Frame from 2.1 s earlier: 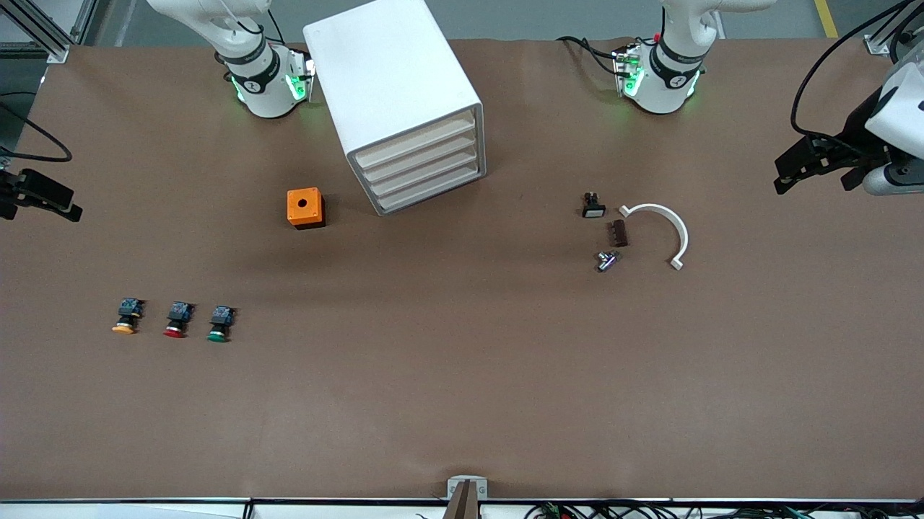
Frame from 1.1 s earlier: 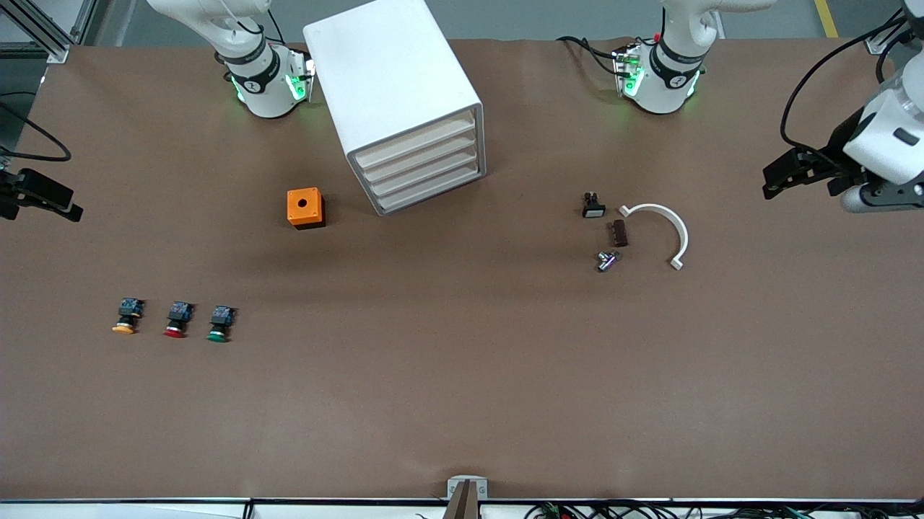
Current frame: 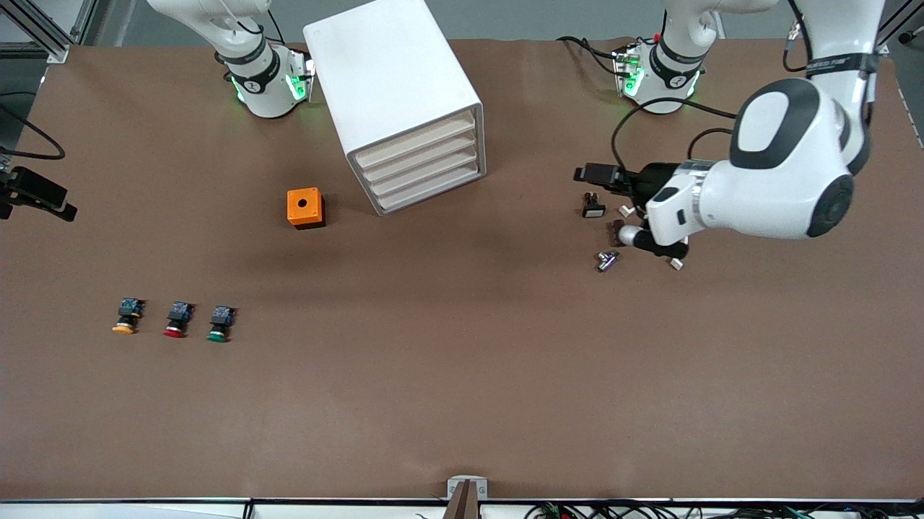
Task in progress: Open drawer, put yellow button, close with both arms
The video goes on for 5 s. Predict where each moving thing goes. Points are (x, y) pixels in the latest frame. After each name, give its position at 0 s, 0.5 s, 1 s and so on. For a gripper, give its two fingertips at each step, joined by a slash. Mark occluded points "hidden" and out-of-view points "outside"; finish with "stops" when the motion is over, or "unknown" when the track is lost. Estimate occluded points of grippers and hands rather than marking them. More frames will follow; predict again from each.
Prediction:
white drawer: (393, 81) (393, 81) (393, 81) (393, 81) (393, 81) (393, 81) (393, 81) (393, 81) (395, 86) (411, 125) (424, 158)
robot's left gripper: (574, 175)/(608, 187) (502, 155)/(531, 178) (476, 151)/(498, 175) (452, 142)/(467, 164) (445, 144)/(455, 160) (432, 136)/(441, 150) (416, 132)/(425, 145) (412, 133)/(417, 140) (413, 136)/(415, 139) (425, 173)/(427, 175) (441, 208)/(443, 210)
robot's right gripper: (12, 213)/(72, 216) (6, 213)/(67, 215) outside/(42, 214) outside/(8, 213) outside/(19, 242) (10, 273)/(60, 276) (55, 281)/(100, 282) (88, 285)/(128, 286) (111, 291)/(147, 293) (113, 297)/(149, 303) (111, 304)/(147, 311)

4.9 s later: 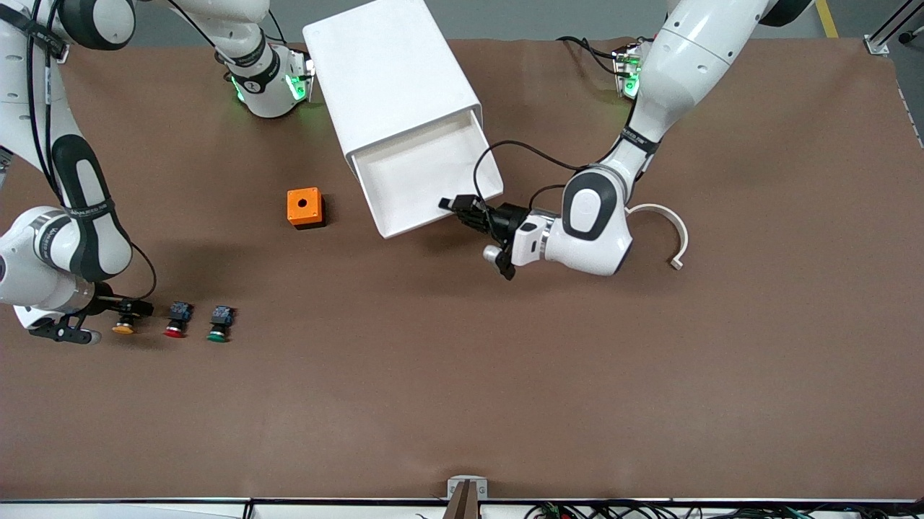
yellow push button: (129, 316) (127, 317) (118, 323) (102, 289) (178, 251) (270, 212) (362, 173) (399, 182) (427, 198) (438, 203) (439, 203)
white drawer: (423, 156) (429, 169) (437, 182) stops
robot's left gripper: (438, 203)/(440, 205) (445, 217)/(450, 221) (473, 237)/(498, 240) (498, 239)/(532, 244) (519, 250)/(556, 255) (555, 268)/(598, 272) (576, 285)/(621, 285) (587, 305)/(631, 297) (581, 316)/(622, 301) (555, 309)/(595, 291) (536, 300)/(576, 281)
robot's right gripper: (111, 304)/(147, 310) (123, 308)/(140, 311) (115, 313)/(132, 315) (98, 276)/(115, 281) (140, 218)/(159, 228) (261, 171)/(275, 186) (368, 151)/(379, 168) (425, 171)/(434, 188) (437, 188)/(445, 205) (442, 188)/(451, 206) (428, 172)/(448, 211)

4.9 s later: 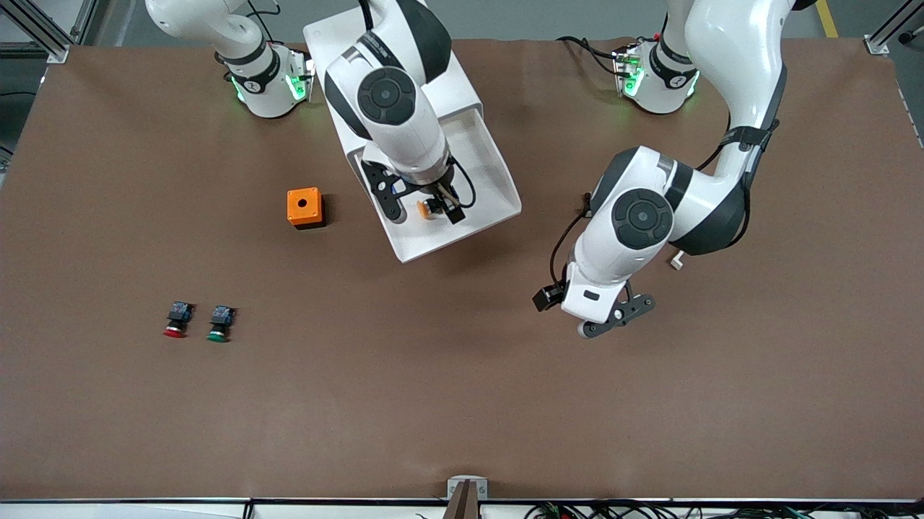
yellow push button: (439, 203) (439, 203) (438, 201) (429, 185) (418, 161) hidden hidden hidden hidden hidden hidden
white drawer: (437, 182) (437, 182) (436, 179) (429, 164) (418, 139) (402, 104) (393, 81) stops
robot's left gripper: (545, 305)/(585, 286) (500, 279)/(540, 260) (471, 260)/(509, 243) (451, 243)/(489, 226) (422, 211)/(460, 195) (407, 190)/(444, 173) (391, 167)/(427, 151) (395, 182)/(431, 165) (451, 248)/(490, 232) (520, 283)/(564, 270) (613, 289)/(662, 283)
robot's right gripper: (438, 180)/(455, 213) (351, 153)/(377, 195) (177, 155)/(220, 185) (78, 173)/(125, 193) (47, 192)/(99, 205) (33, 200)/(88, 208) (29, 200)/(85, 208) (26, 200)/(84, 207) (43, 202)/(101, 207) stops

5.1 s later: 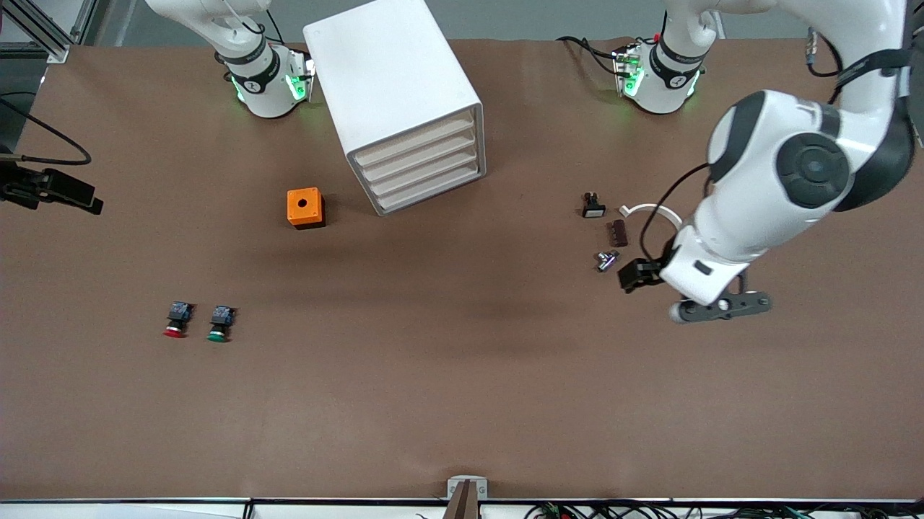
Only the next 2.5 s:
robot's left gripper: (627, 289)/(677, 283) (677, 258)/(731, 254) (723, 217)/(779, 211) (736, 205)/(792, 199) (749, 202)/(807, 202) (753, 202)/(811, 202)

